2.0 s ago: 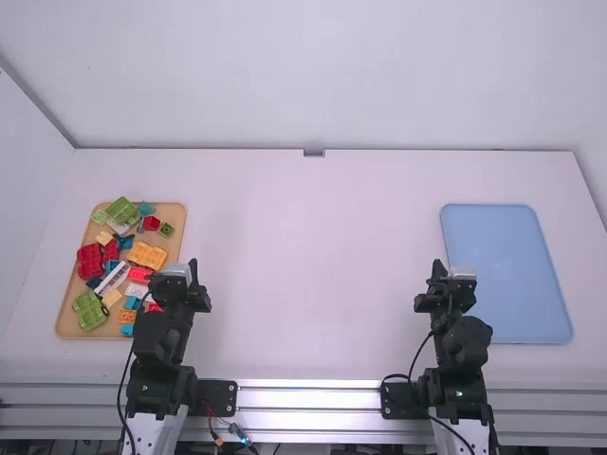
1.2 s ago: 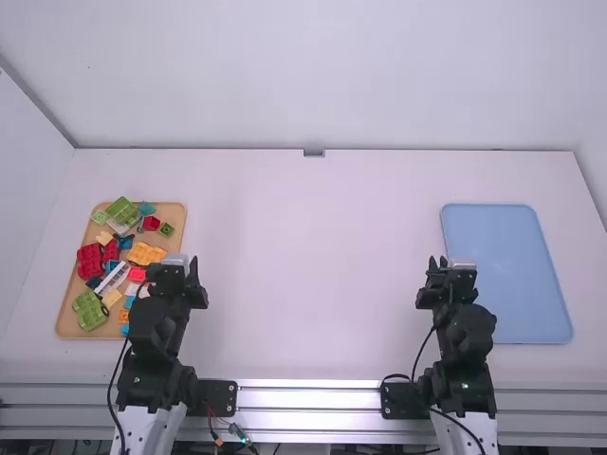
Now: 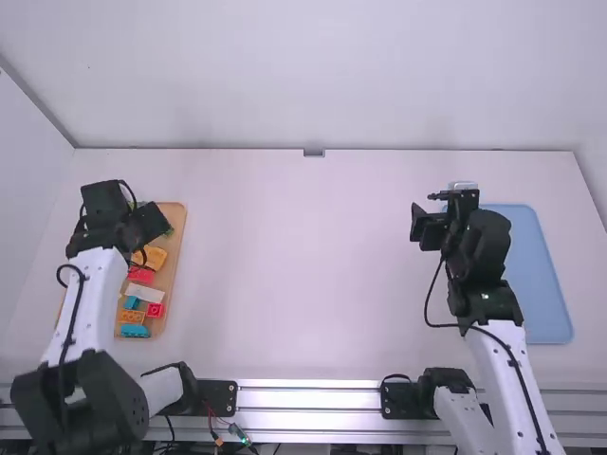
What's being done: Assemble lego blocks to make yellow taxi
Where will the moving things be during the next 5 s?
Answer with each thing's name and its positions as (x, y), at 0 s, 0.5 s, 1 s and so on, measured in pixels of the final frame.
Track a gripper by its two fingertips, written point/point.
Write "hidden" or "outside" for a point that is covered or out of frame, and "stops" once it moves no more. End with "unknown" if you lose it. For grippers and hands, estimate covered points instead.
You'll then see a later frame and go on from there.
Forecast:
orange wheeled car base: (147, 256) (147, 256) (147, 256) (147, 256) (147, 256) (147, 256) (147, 258) (148, 257) (149, 256) (154, 250) (174, 224)
robot's left gripper: (129, 237)/(159, 218) (128, 259)/(154, 230) (131, 266)/(155, 235) (136, 261)/(160, 231) (140, 268)/(162, 240) (144, 272)/(165, 245) (143, 275)/(164, 247) (144, 268)/(162, 243) (146, 269)/(164, 244) (149, 268)/(162, 252) (172, 228)/(191, 219)
robot's right gripper: (414, 204)/(452, 201) (403, 188)/(447, 182) (393, 183)/(438, 175) stops

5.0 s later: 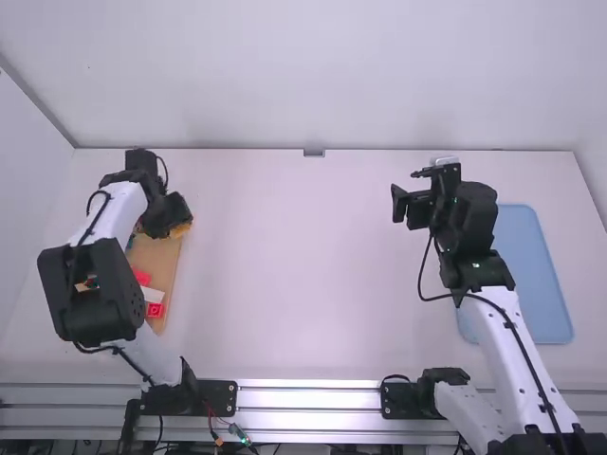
orange wheeled car base: (174, 224) (285, 251) (308, 264) (308, 273) (308, 282) stops
robot's left gripper: (172, 228)/(191, 219) (277, 243)/(288, 259) (300, 274)/(302, 295) (300, 275)/(302, 295) (297, 266)/(300, 302) (229, 212)/(258, 236) (121, 237)/(155, 214) (86, 247)/(114, 217) (93, 243)/(113, 222) (93, 245)/(112, 225) (83, 234)/(101, 214)
robot's right gripper: (393, 186)/(437, 178) (378, 190)/(421, 179) stops

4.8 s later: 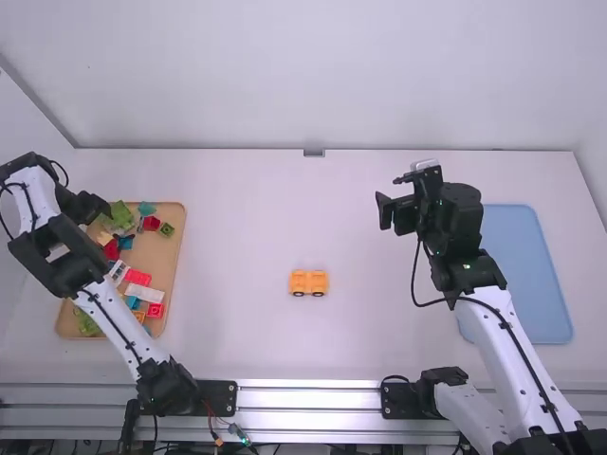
robot's left gripper: (90, 240)/(110, 219) (85, 241)/(102, 223) (96, 251)/(109, 237) (98, 246)/(110, 232) (97, 247)/(112, 231) (90, 240)/(101, 227) (90, 241)/(101, 226) (95, 245)/(105, 231) (95, 246)/(105, 232) (94, 249)/(104, 235) (87, 246)/(97, 233)

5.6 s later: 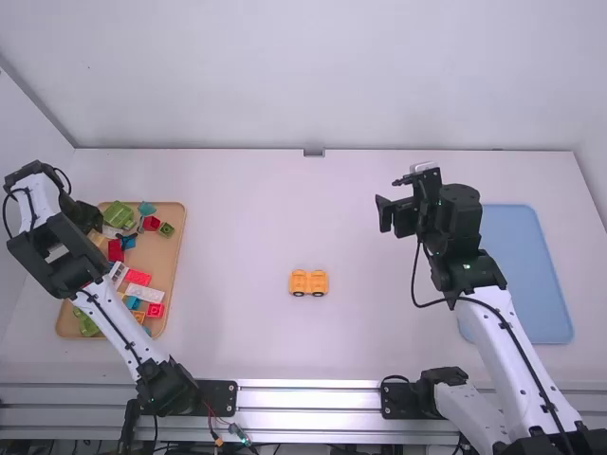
pale yellow brick: (95, 239) (96, 240) (97, 241) (97, 241) (95, 238) (97, 241) (97, 241) (97, 241) (100, 242) (112, 236) (165, 233)
robot's left gripper: (87, 247)/(98, 233) (90, 250)/(101, 236) (88, 253)/(99, 240) (92, 246)/(104, 231) (82, 247)/(95, 231) (89, 247)/(102, 232) (87, 253)/(101, 237) (90, 255)/(103, 241) (95, 252)/(101, 246) (110, 240)/(116, 233) (159, 236)/(165, 228)

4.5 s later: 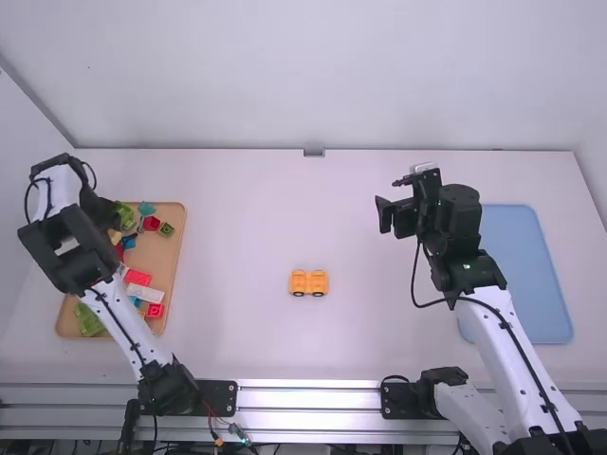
pale yellow brick: (112, 236) (165, 233) (228, 262) (259, 275) stops
robot's left gripper: (110, 240)/(116, 233) (159, 236)/(165, 228) (226, 266)/(231, 257) (259, 280)/(262, 272) (262, 280)/(263, 271) (261, 286)/(262, 272) (257, 296)/(267, 263) (238, 230)/(276, 220) (250, 215)/(261, 248) (269, 240)/(257, 277) (266, 246)/(266, 283)
robot's right gripper: (377, 198)/(419, 186) (377, 198)/(419, 186) (377, 199)/(419, 187) (377, 201)/(418, 190) (377, 201)/(418, 190) (377, 201)/(418, 190) (377, 201)/(418, 190) (377, 201)/(418, 190) (377, 201)/(419, 190) (377, 201)/(419, 190) (348, 240)/(376, 209)

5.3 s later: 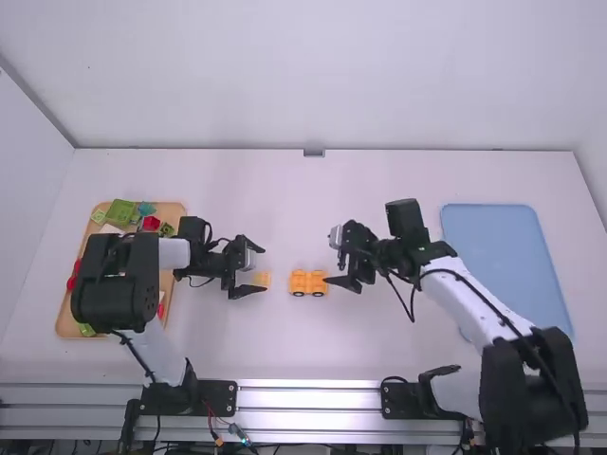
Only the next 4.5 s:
robot's left gripper: (265, 252)/(266, 288) (267, 257)/(267, 291) (264, 262)/(265, 289) (265, 271)/(265, 285) (265, 271)/(265, 286) (265, 275)/(265, 284) (265, 272)/(265, 287) (261, 269)/(262, 287) (263, 271)/(264, 286) (263, 275)/(264, 283)
robot's right gripper: (325, 278)/(330, 237) (317, 301)/(313, 263) (320, 294)/(319, 258) (314, 300)/(312, 263) (315, 299)/(314, 262) (316, 303)/(321, 267) stops

